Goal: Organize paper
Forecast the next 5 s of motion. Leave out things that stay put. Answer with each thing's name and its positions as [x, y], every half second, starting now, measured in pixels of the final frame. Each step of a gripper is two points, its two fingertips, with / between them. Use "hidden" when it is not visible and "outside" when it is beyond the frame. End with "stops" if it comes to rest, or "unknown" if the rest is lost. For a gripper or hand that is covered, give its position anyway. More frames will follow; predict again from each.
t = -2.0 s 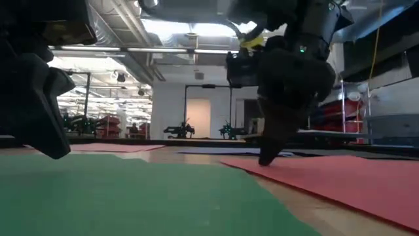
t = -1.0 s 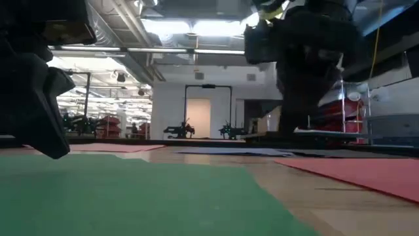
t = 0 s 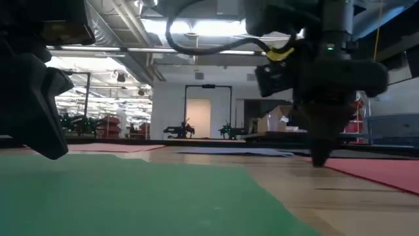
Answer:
red paper stack: [386, 171] [389, 170] [389, 170] [390, 169] [390, 168] [390, 168] [394, 166] [396, 165] stops
right gripper: [319, 167]/[316, 165] [332, 147]/[328, 145] [394, 173]/[393, 168] [418, 179]/[418, 173] [418, 174]/[418, 169] [418, 181]/[418, 176] [418, 176]/[418, 172] [417, 169]/[416, 165] [404, 170]/[402, 166] [392, 171]/[389, 168] [392, 171]/[387, 168]

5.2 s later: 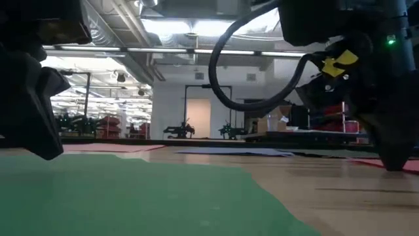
green paper sheets: [131, 195] [131, 195] [131, 195] [127, 194] [116, 189] [114, 188] [108, 184] [100, 176] [100, 175] [98, 172] [94, 168]
left gripper: [48, 160]/[62, 153] [53, 135]/[66, 129] [62, 98]/[72, 93] outside outside outside outside outside outside outside outside
right gripper: [395, 171]/[390, 168] [369, 156]/[365, 154] [296, 145]/[291, 142] [210, 137]/[204, 133] [193, 128]/[188, 125] [156, 99]/[147, 90] [187, 200]/[175, 192] [178, 188]/[169, 181] [179, 107]/[171, 100] outside outside

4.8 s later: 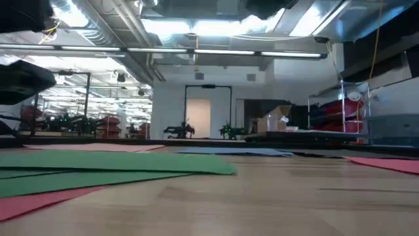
green paper sheets: [96, 168] [92, 169] [90, 169] [90, 168] [89, 169] [89, 169] [86, 166] [88, 166] [92, 160] [89, 171] [89, 171]
red paper sheet: [36, 191] [69, 189] [87, 186] [85, 181] [88, 183] [88, 183] [86, 177] [85, 177] [85, 166] [92, 187] [90, 187]
left gripper: outside outside [63, 174]/[76, 167] [54, 175]/[69, 169] [56, 180]/[70, 173] [57, 181]/[71, 174] [42, 182]/[58, 175] [35, 183]/[53, 176] stops
right gripper: outside outside [165, 223]/[154, 185] [129, 196]/[127, 173] [171, 204]/[163, 175] [170, 205]/[161, 176] [157, 191]/[153, 166] [158, 194]/[151, 164] [141, 176]/[139, 147] [145, 178]/[136, 141] [147, 192]/[137, 155]

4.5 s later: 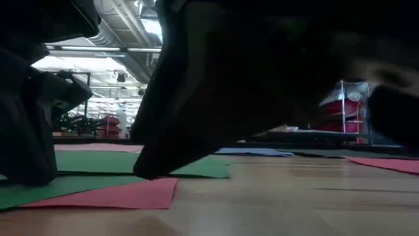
green paper sheets: [89, 171] [89, 171] [89, 170] [89, 162] [89, 165] [98, 155] [100, 157] [101, 159] [113, 144] [129, 123] [147, 108]
red paper sheet: [92, 187] [90, 187] [88, 187] [85, 168] [88, 174] [85, 156] [87, 155] [90, 155] [86, 123] [90, 91] [107, 78]
left gripper: [37, 185]/[54, 177] [37, 185]/[54, 177] [37, 185]/[54, 178] [37, 185]/[54, 177] [37, 185]/[54, 177] [37, 185]/[53, 177] [36, 184]/[53, 177] [35, 184]/[52, 176] [23, 161]/[39, 155] [13, 144]/[29, 139] outside
right gripper: [145, 178]/[136, 141] [147, 192]/[137, 155] [148, 206]/[139, 169] [136, 187]/[136, 156] [147, 190]/[141, 155] [131, 155]/[128, 125] [130, 156]/[130, 129] [130, 157]/[133, 133] [131, 112]/[134, 96] [132, 79]/[134, 67] outside

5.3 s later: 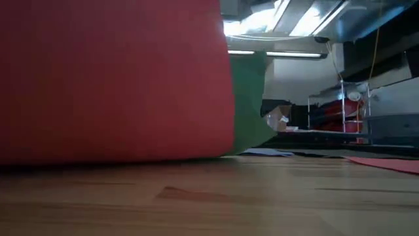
green paper sheets: [157, 108] [177, 118] hidden hidden hidden [86, 180] [85, 180] [82, 181] [79, 179] [74, 164] [71, 155]
red paper sheet: [115, 76] [137, 77] [170, 83] [178, 83] [185, 83] [167, 164] [157, 196] [153, 197] [143, 195] [136, 181] [132, 174]
right gripper: outside outside outside outside outside outside outside [325, 213]/[291, 179] [303, 208]/[275, 174] [276, 200]/[258, 169] [252, 197]/[240, 167]

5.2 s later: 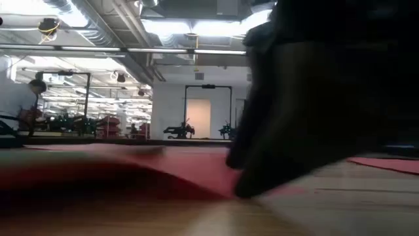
green paper sheets: [71, 155] [75, 127] [84, 178] [84, 162] [86, 97] [88, 107] [91, 117] hidden hidden hidden hidden
red paper sheet: [131, 173] [128, 164] [151, 195] [144, 184] [116, 137] [104, 118] [93, 99] [97, 100] [112, 113] [124, 122] [134, 130]
right gripper: [242, 197]/[232, 167] [231, 192]/[225, 163] [343, 208]/[304, 165] [310, 200]/[280, 162] [232, 181]/[221, 149] [200, 147]/[191, 123] [169, 113]/[161, 97] [169, 88]/[163, 78] [192, 73]/[186, 65] [221, 90]/[214, 83] [244, 104]/[237, 96]

